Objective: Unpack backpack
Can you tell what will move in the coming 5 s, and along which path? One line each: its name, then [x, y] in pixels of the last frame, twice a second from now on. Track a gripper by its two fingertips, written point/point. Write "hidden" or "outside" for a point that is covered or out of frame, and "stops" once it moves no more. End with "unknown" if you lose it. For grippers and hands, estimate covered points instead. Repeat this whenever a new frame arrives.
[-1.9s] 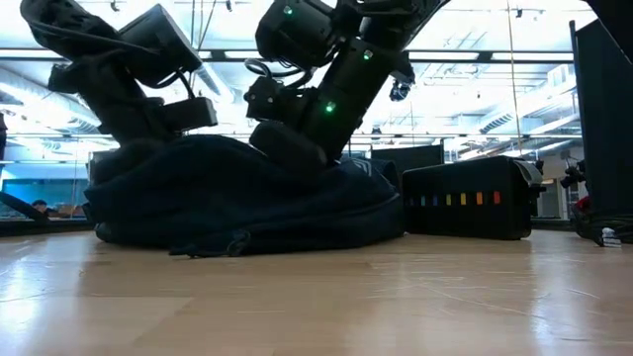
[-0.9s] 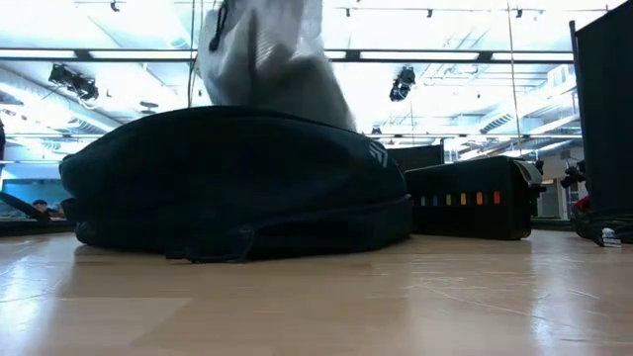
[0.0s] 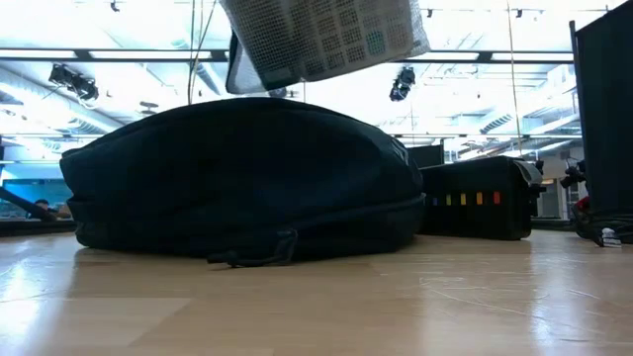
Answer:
dark navy backpack: [242, 182] [243, 190] [244, 192] stops
white mesh zipper pouch: [321, 18] [361, 25] [279, 85] [196, 146] [176, 166] [195, 159] [209, 150] [239, 158] [302, 158] [413, 145] [461, 148]
robot's left gripper: outside outside outside [153, 63]/[153, 63] [125, 157]/[125, 157] [143, 57]/[139, 54] [140, 30]/[122, 18] [157, 26]/[141, 17] [162, 36]/[148, 26] [177, 3]/outside [202, 170]/[184, 179]
robot's right gripper: outside outside outside [223, 75]/[223, 75] [253, 163]/[253, 163] [297, 13]/[299, 20] outside [65, 4]/[151, 24] [307, 156]/[311, 134] outside outside

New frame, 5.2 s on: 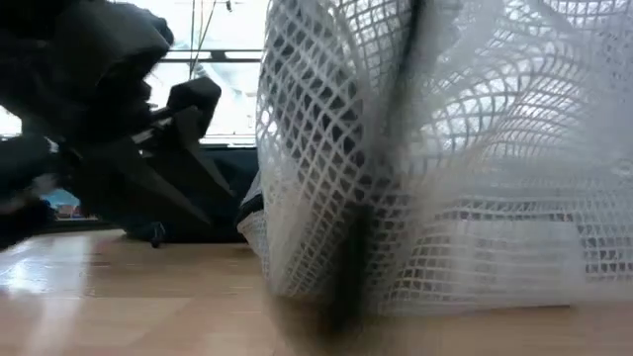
white mesh zipper pouch: [463, 153] [463, 153] [463, 153] [459, 153] [460, 167] [463, 184] [429, 199] [247, 205] [231, 203] [214, 202] [198, 201]
robot's left gripper: [230, 204]/[211, 223] [260, 205]/[226, 244] [281, 202]/[257, 230] [278, 208]/[263, 225] [266, 224]/[266, 224] [257, 231]/[257, 231] [192, 222]/[192, 222] [54, 156]/[54, 156] [80, 162]/[80, 162] [109, 88]/[109, 88] [162, 121]/[149, 119]
robot's right gripper: outside outside outside outside outside [591, 112]/[588, 112] [562, 168]/[562, 168] [393, 183]/[394, 182] [357, 184]/[363, 178] [350, 176]/[359, 168] [347, 103]/[358, 108]

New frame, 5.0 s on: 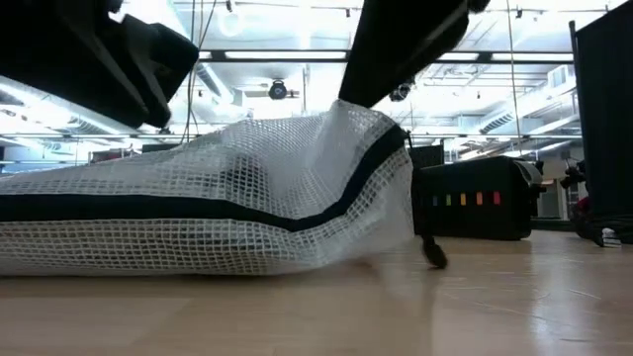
robot's left gripper: [162, 121]/[149, 119] [178, 88]/[162, 83] [204, 28]/[194, 22] [207, 85]/[199, 85] [171, 23]/[167, 18] [182, 40]/[178, 33] [208, 61]/[193, 43] [350, 21]/outside [404, 55]/[430, 30] [401, 78]/[433, 66] [407, 81]/[436, 85]
robot's right gripper: [347, 103]/[358, 108] outside outside outside outside [461, 3]/[458, 8] [436, 39]/[434, 43] [433, 64]/[430, 69] [523, 111]/[523, 111] [538, 106]/[538, 106] [496, 190]/[496, 190]

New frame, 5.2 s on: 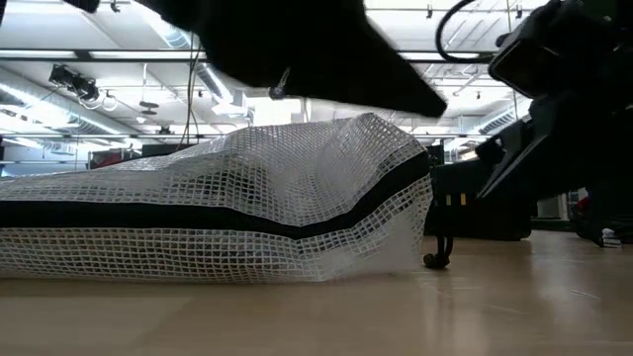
white mesh zipper pouch: [203, 205] [202, 208] [199, 210] [195, 213] [191, 215] [189, 215] [188, 215] [184, 214] [180, 213] stops
robot's left gripper: [412, 99]/[437, 105] [406, 129]/[422, 137] [405, 131]/[420, 135] [404, 130]/[422, 127] [390, 159]/[402, 174] [382, 168]/[394, 189] [379, 172]/[391, 194] [383, 172]/[394, 195] [387, 168]/[401, 188] [379, 176]/[389, 201] [376, 169]/[389, 195]
robot's right gripper: [479, 210]/[479, 210] [432, 208]/[432, 208] [422, 143]/[421, 143] [394, 146]/[394, 146] [382, 143]/[381, 144] [377, 140]/[377, 140] [415, 154]/[413, 155] [421, 217]/[419, 219] [387, 265]/[378, 271] [406, 281]/[400, 283] [441, 277]/[441, 277]

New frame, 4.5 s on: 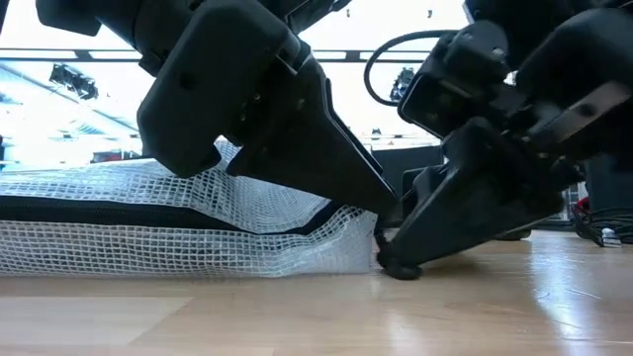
robot's left gripper: [379, 176]/[389, 201] [376, 169]/[389, 195] [388, 110]/[393, 148] [399, 78]/[400, 111] [379, 78]/[374, 116] [356, 65]/[360, 103] [340, 56]/[347, 77] [308, 94]/[315, 113] [318, 78]/[328, 90] [319, 66]/[320, 66] [307, 83]/[307, 84]
robot's right gripper: [406, 281]/[400, 283] [441, 277]/[441, 277] [437, 252]/[437, 252] [384, 141]/[384, 141] [357, 88]/[357, 88] [318, 58]/[318, 58] [305, 71]/[305, 71] [304, 69]/[304, 69] [304, 68]/[304, 68] [306, 61]/[306, 61] outside

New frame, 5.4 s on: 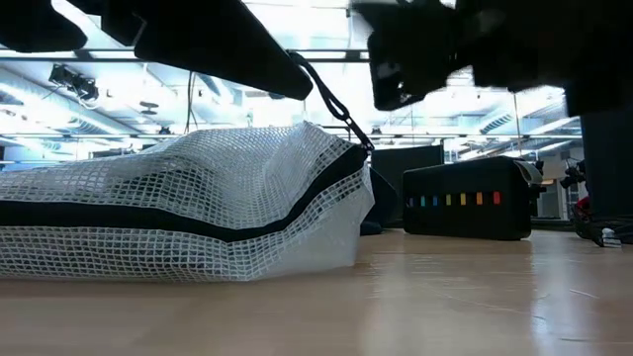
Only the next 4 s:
white mesh zipper pouch: [172, 206] [172, 206] [172, 205] [172, 204] [169, 203] [163, 201] [144, 193] [124, 186] [109, 180]
robot's left gripper: [306, 85]/[306, 85] [310, 85]/[310, 85] [348, 39]/[348, 39] [371, 38]/[371, 38] [384, 18]/[384, 18] [392, 8]/[392, 8] outside outside outside
robot's right gripper: outside/[354, 14] [392, 135]/[371, 105] [384, 162]/[366, 135] [357, 163]/[335, 129] [355, 180]/[335, 150] [344, 155]/[336, 147] [340, 159]/[340, 159] [311, 17]/[306, 17] [244, 157]/[229, 98]

